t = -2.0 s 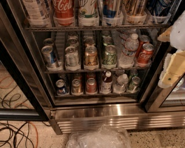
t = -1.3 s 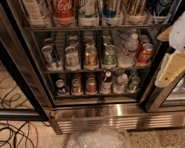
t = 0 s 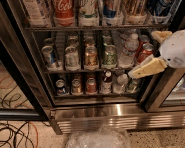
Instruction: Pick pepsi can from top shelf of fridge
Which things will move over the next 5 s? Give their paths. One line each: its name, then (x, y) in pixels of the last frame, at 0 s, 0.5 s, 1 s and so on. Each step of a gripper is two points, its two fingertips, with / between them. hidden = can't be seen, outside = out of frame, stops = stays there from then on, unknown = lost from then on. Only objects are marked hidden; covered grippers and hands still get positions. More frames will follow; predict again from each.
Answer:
robot gripper with yellow fingers: (130, 75)/(152, 33) (126, 68)/(155, 33) (123, 65)/(155, 33) (120, 62)/(154, 32) (116, 59)/(153, 35) (117, 58)/(158, 38) (113, 57)/(155, 35) (114, 54)/(158, 39) (123, 56)/(170, 47) (120, 56)/(168, 47) (118, 55)/(167, 47)

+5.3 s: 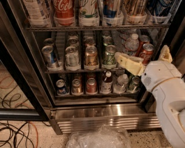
robot gripper with yellow fingers: (116, 55)/(166, 46) (113, 54)/(163, 44) (109, 52)/(160, 42) (108, 49)/(160, 39) (110, 43)/(163, 34) (113, 36)/(167, 31) (119, 29)/(174, 30) (120, 28)/(174, 30) (123, 26)/(176, 29) (122, 26)/(175, 30) (122, 24)/(176, 29)

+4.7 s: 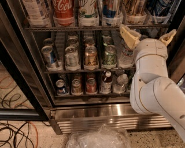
robot gripper with yellow fingers: (121, 26)/(175, 30) (123, 23)/(177, 28) (127, 20)/(181, 26) (132, 19)/(184, 24) (135, 18)/(180, 23) (140, 17)/(175, 21) (143, 16)/(173, 19) (144, 11)/(169, 14) (146, 9)/(169, 12) (148, 8)/(169, 12) (150, 5)/(172, 9)

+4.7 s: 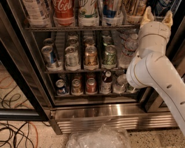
blue pepsi can: (161, 9) (162, 8) (163, 7) (163, 7) (163, 7) (163, 7) (163, 7) (163, 7) (163, 5) (165, 3) (166, 2)
robot gripper with yellow fingers: (149, 7)/(170, 12) (151, 4)/(173, 8) (151, 2)/(175, 6) (150, 0)/(175, 5) (149, 0)/(175, 4) (150, 0)/(174, 3) (151, 0)/(174, 2) (152, 0)/(175, 2) (152, 0)/(176, 1) (154, 0)/(178, 0) (155, 0)/(180, 0)

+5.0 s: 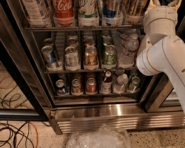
blue pepsi can: (166, 2) (167, 2) (166, 5) (167, 7) (172, 6) (173, 8) (173, 10) (171, 12) (165, 16) (155, 22) (145, 27)
robot gripper with yellow fingers: (155, 0)/(180, 0) (155, 0)/(180, 0) (154, 0)/(180, 0) (154, 0)/(181, 0) (157, 0)/(184, 1) (157, 4)/(184, 2) (158, 9)/(184, 3) (156, 14)/(183, 5) (151, 20)/(177, 8) (141, 25)/(166, 12) (132, 31)/(156, 17)

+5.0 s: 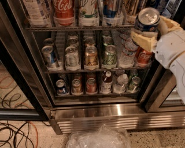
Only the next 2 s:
blue pepsi can: (145, 27) (140, 32) (135, 36) (128, 44) (117, 57)
robot gripper with yellow fingers: (132, 31)/(156, 17) (127, 36)/(150, 20) (122, 42)/(144, 23) (115, 50)/(137, 29) (105, 66)/(125, 43)

